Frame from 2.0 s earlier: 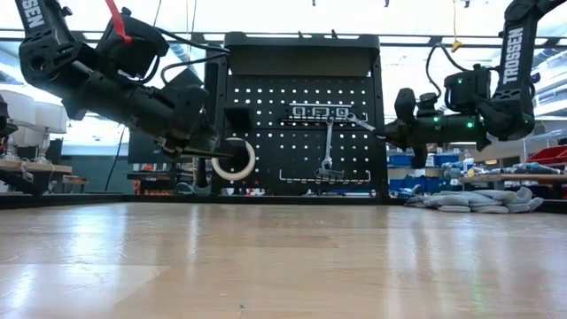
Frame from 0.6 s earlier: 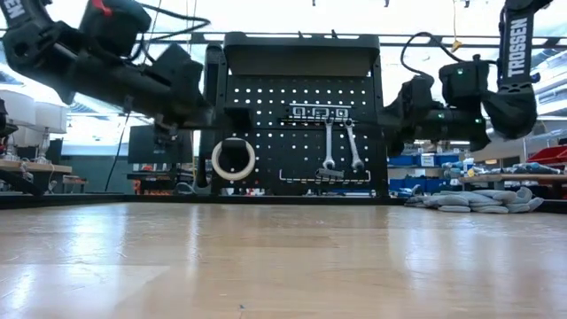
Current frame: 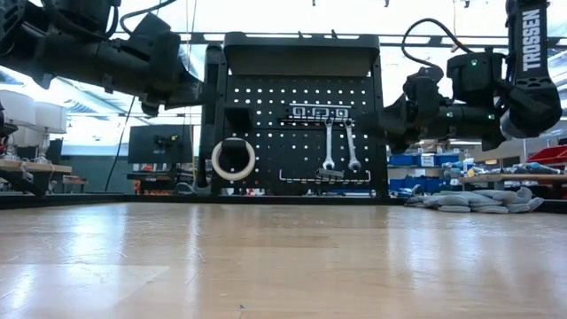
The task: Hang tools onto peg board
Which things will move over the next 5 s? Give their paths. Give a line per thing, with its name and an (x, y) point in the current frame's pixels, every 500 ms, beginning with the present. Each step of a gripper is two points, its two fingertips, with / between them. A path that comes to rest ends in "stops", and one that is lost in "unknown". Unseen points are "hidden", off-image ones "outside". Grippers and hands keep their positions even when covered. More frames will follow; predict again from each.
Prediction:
robot's left gripper: (217, 98)/(220, 96) (242, 68)/(246, 65) (243, 0)/outside (249, 9)/(252, 8) (254, 26)/(257, 25) (249, 33)/(255, 33) (242, 39)/(249, 38) (242, 55)/(248, 54) (246, 54)/(246, 54) (251, 36)/(251, 36) (246, 1)/(246, 1)
robot's right gripper: (357, 119)/(355, 126) (315, 100)/(315, 109) (307, 36)/(310, 42) (317, 6)/(320, 12) (320, 39)/(322, 44) (320, 82)/(322, 87) (316, 82)/(317, 87) (316, 81)/(317, 86) (316, 81)/(317, 86) (316, 82)/(317, 87) (318, 87)/(319, 91)

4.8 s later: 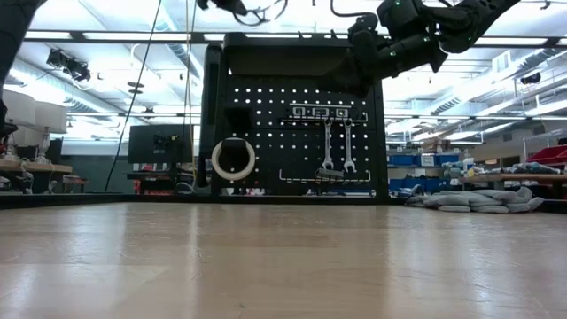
black-framed safety glasses: (255, 10) (229, 15) (225, 99) (219, 165) (211, 182) (202, 196) stops
robot's left gripper: (248, 13)/(248, 13) (225, 14)/(225, 14) (229, 80)/(229, 80) (205, 164)/(205, 164) (182, 192)/(182, 192) (198, 177)/(203, 175) (226, 111)/(235, 109) (225, 114)/(234, 112) stops
robot's right gripper: (316, 83)/(317, 87) (325, 89)/(326, 93) (327, 93)/(328, 97) (324, 93)/(327, 94) (320, 72)/(325, 74) (323, 79)/(332, 80) (326, 72)/(337, 72) outside/(336, 0) (317, 14)/(330, 12) (320, 39)/(333, 36) (328, 40)/(329, 40)

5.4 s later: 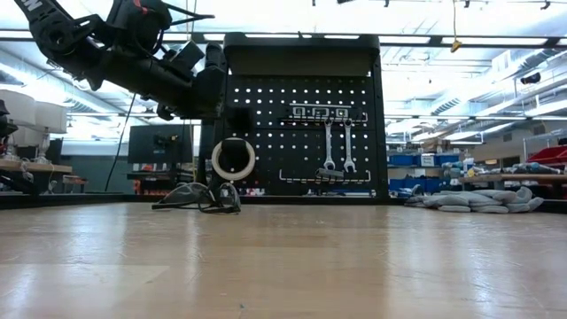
clear wraparound safety glasses: hidden hidden hidden hidden hidden hidden (342, 41) (333, 27) (334, 68) (342, 151) (351, 190)
robot's right gripper: (337, 3)/(338, 3) outside (341, 16)/(356, 16) (337, 34)/(352, 35) (335, 42)/(346, 42) (342, 43)/(344, 43) (348, 27)/(349, 27) outside (344, 34)/(345, 35) (353, 120)/(353, 120) (373, 156)/(372, 158)

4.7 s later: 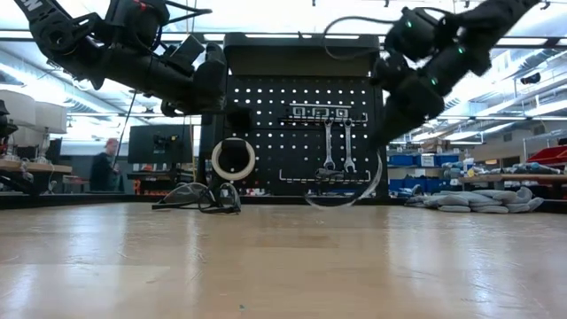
clear wraparound safety glasses: (345, 183) (353, 192) stops
red-handled pliers: hidden hidden hidden hidden hidden hidden hidden hidden hidden (309, 36) (308, 21)
robot's right gripper: (367, 149)/(366, 150) (363, 132)/(364, 137) (317, 18)/(326, 25) (287, 21)/(297, 18) (292, 25)/(301, 18) (294, 29)/(301, 24) (293, 41)/(298, 35) (296, 37)/(299, 34) (301, 32)/(302, 31) (304, 17)/(305, 16) outside

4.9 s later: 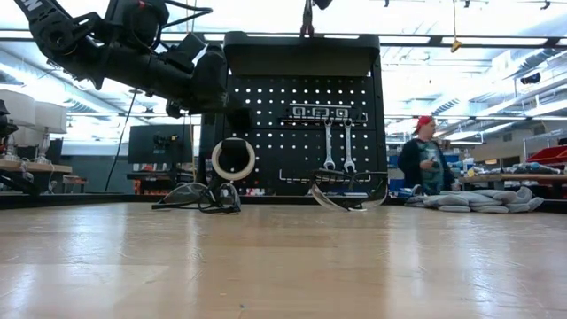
red-handled pliers: (307, 20) (309, 21) (305, 24) (299, 28) (298, 25) (300, 25) (275, 84) (263, 153) (269, 189) (292, 206) (298, 208)
robot's left gripper: (234, 108)/(242, 105) (263, 23)/(272, 26) (292, 18)/(305, 31) (297, 22)/(307, 36) (300, 20)/(302, 23) outside/(306, 1) (281, 72)/(279, 74) (263, 162)/(258, 165) (277, 175)/(263, 184) (277, 119)/(266, 130) (222, 98)/(225, 102)
robot's right gripper: outside (312, 4)/(313, 3) outside (311, 8)/(311, 8) (329, 1)/(329, 1) (357, 1)/(357, 2) (358, 31)/(358, 31) (355, 55)/(356, 55) (353, 54)/(355, 54) (348, 48)/(353, 49) (330, 75)/(337, 75)

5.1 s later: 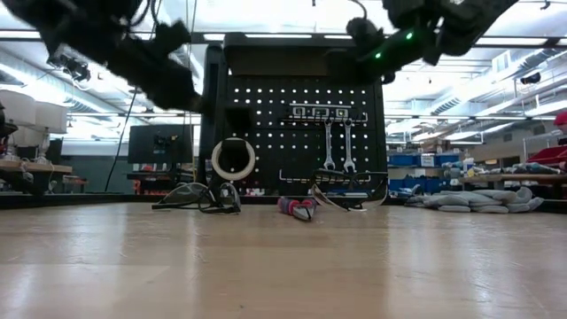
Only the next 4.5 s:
robot's left gripper: (212, 109)/(217, 113) (206, 117)/(216, 118) (199, 118)/(210, 117) (201, 120)/(212, 118) (201, 121)/(212, 120) (201, 122)/(212, 121) (201, 121)/(212, 120) stops
robot's right gripper: (327, 84)/(334, 84) (319, 112)/(327, 111) (338, 114)/(347, 113) (334, 126)/(353, 125) (339, 136)/(356, 136) (335, 138)/(352, 137) (341, 136)/(357, 135) (341, 135)/(356, 135) (344, 136)/(353, 136) (347, 136)/(350, 136)

